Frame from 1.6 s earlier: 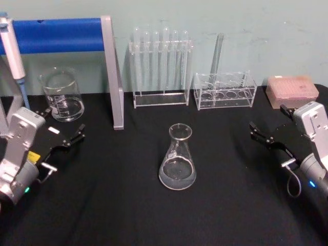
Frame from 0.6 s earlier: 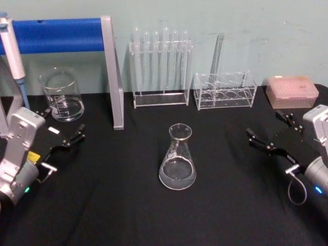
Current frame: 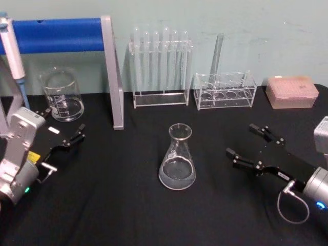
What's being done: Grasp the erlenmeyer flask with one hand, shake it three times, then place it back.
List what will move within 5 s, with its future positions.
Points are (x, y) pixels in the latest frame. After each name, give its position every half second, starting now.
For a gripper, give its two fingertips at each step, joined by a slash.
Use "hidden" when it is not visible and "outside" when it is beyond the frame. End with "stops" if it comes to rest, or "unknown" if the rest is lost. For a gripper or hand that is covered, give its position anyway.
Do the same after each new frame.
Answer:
glass erlenmeyer flask: (178, 160) (178, 160) (178, 160) (178, 160) (178, 160) (178, 160) (178, 160) (178, 160) (178, 161) (180, 158) (192, 136)
robot's right gripper: (231, 151)/(253, 129) (208, 161)/(226, 135) (189, 160)/(204, 134) (179, 156)/(194, 130) (174, 152)/(188, 127) (170, 154)/(184, 128) (170, 154)/(184, 128) (171, 153)/(184, 129) (174, 147)/(181, 134) (174, 146)/(181, 134) (187, 119)/(197, 110)

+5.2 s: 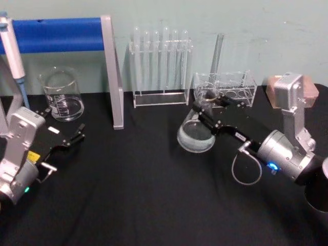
glass erlenmeyer flask: (199, 123) (224, 105) (232, 107) (189, 126) (165, 134) (189, 121) (233, 107) (233, 113) (191, 128) (181, 129) (224, 107)
robot's right gripper: (198, 105)/(209, 97) (226, 86)/(240, 79) (235, 87)/(249, 81) (190, 104)/(202, 94) (155, 122)/(165, 110) (185, 102)/(196, 93) (243, 87)/(257, 81) (239, 91)/(252, 84) (179, 114)/(190, 103) (167, 118)/(178, 107) (224, 89)/(237, 82)

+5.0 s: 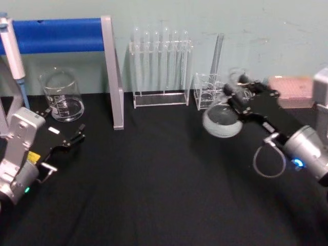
glass erlenmeyer flask: (229, 106) (247, 105) (215, 114) (180, 127) (200, 120) (235, 107) (246, 106) (230, 115) (210, 126) (189, 137) (187, 147)
robot's right gripper: (228, 88)/(241, 81) (263, 85)/(277, 79) (217, 95)/(229, 87) (173, 112)/(184, 102) (194, 101)/(206, 92) (245, 87)/(258, 80) (256, 86)/(271, 80) (203, 102)/(215, 93) (188, 112)/(199, 102) (185, 121)/(195, 110) (184, 131)/(193, 120)

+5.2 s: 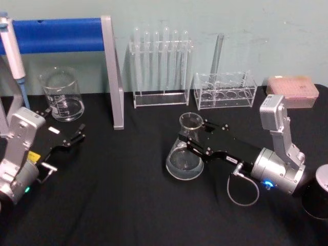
glass erlenmeyer flask: (187, 150) (185, 155) (184, 159) stops
robot's right gripper: (184, 134)/(192, 123) (181, 140)/(189, 129) (180, 144)/(188, 133) (180, 145)/(188, 135) (180, 145)/(188, 135) (177, 148)/(191, 131) (175, 152)/(194, 129) (176, 154)/(194, 131) (192, 162)/(211, 139) (225, 142)/(250, 123) (228, 120)/(256, 107)

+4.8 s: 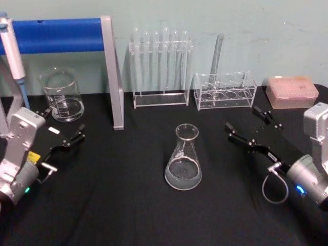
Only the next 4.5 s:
robot's right gripper: (229, 127)/(256, 111) (218, 121)/(244, 110) (215, 122)/(240, 111) stops

